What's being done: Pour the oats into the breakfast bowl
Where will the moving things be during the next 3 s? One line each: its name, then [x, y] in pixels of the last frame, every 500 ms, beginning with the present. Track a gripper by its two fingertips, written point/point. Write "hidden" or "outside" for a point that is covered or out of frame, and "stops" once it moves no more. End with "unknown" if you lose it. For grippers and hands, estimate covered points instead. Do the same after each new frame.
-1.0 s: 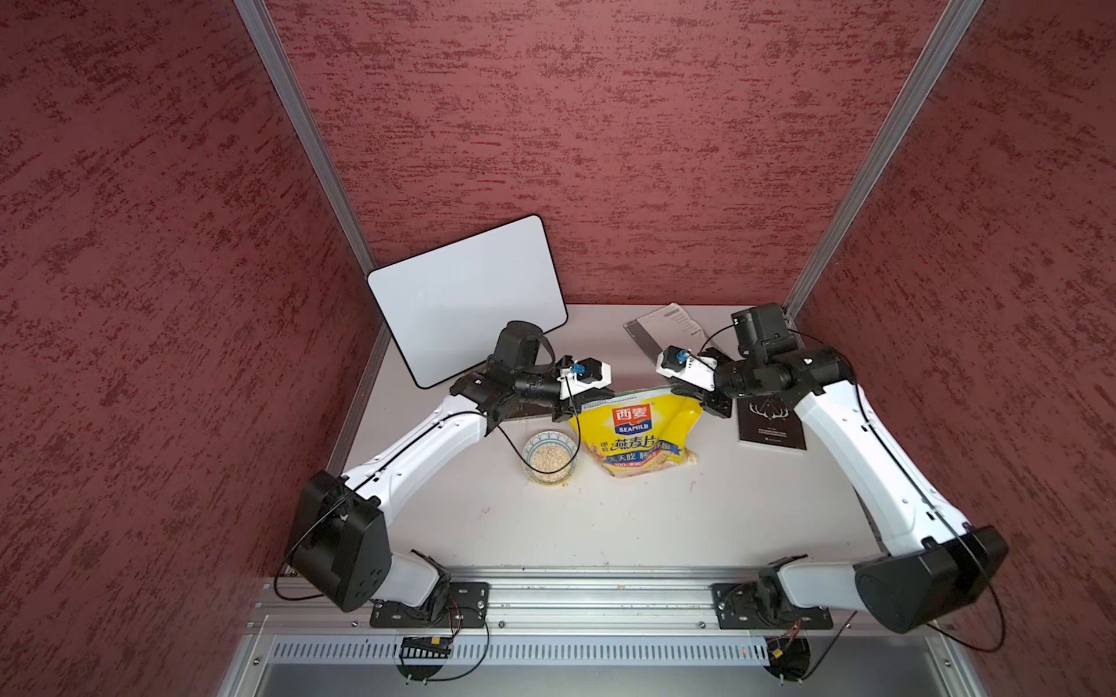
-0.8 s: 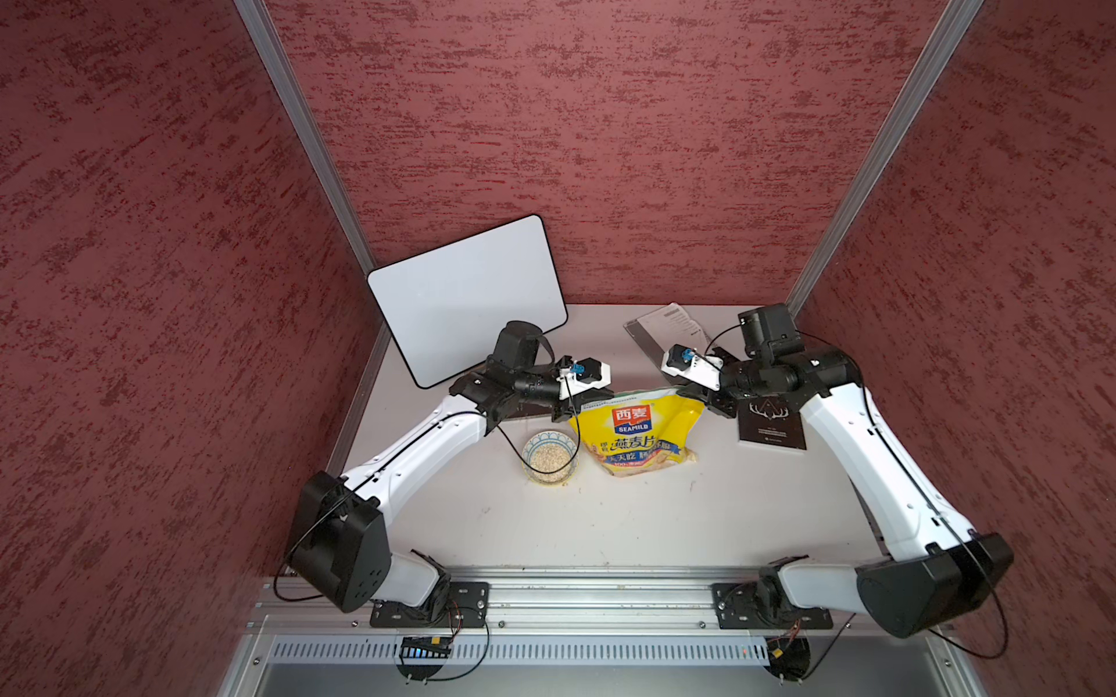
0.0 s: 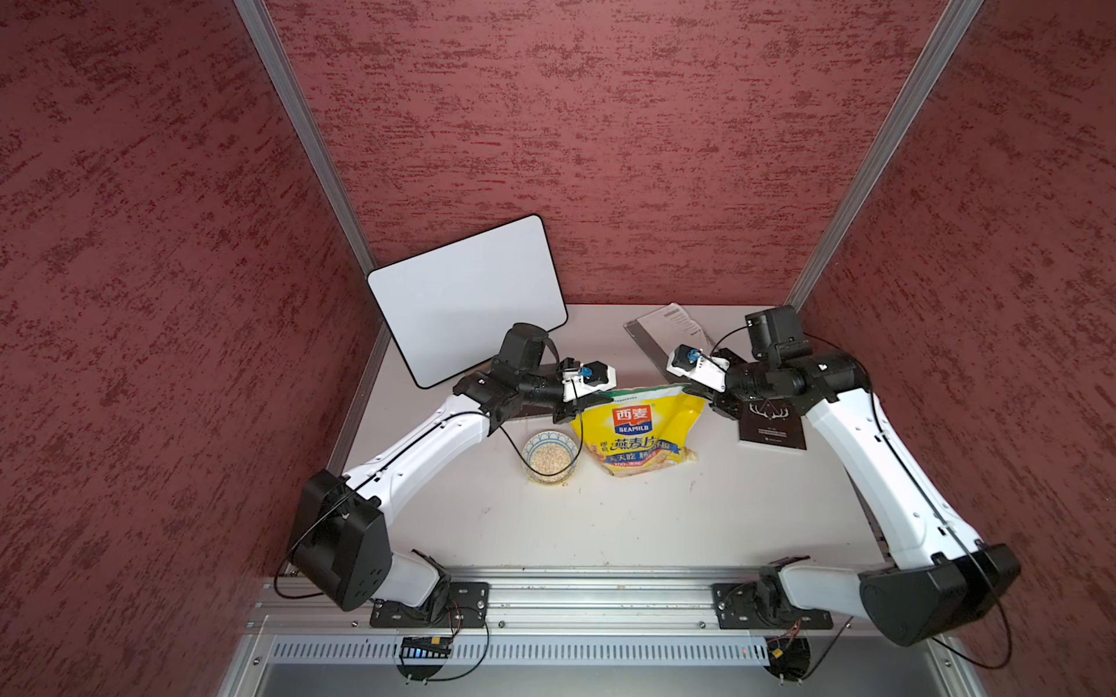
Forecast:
robot's left gripper: [611, 393]/[611, 400] [609, 377]/[611, 406] [544, 349]/[573, 393] [426, 386]/[476, 382] [408, 411]/[454, 400] [432, 400]/[474, 397] [432, 382]/[473, 380]
robot's right gripper: [686, 390]/[686, 388] [682, 404]/[690, 372] [706, 370]/[740, 328] [750, 387]/[802, 388] [734, 406]/[779, 413] [713, 399]/[755, 401] [713, 387]/[755, 389]

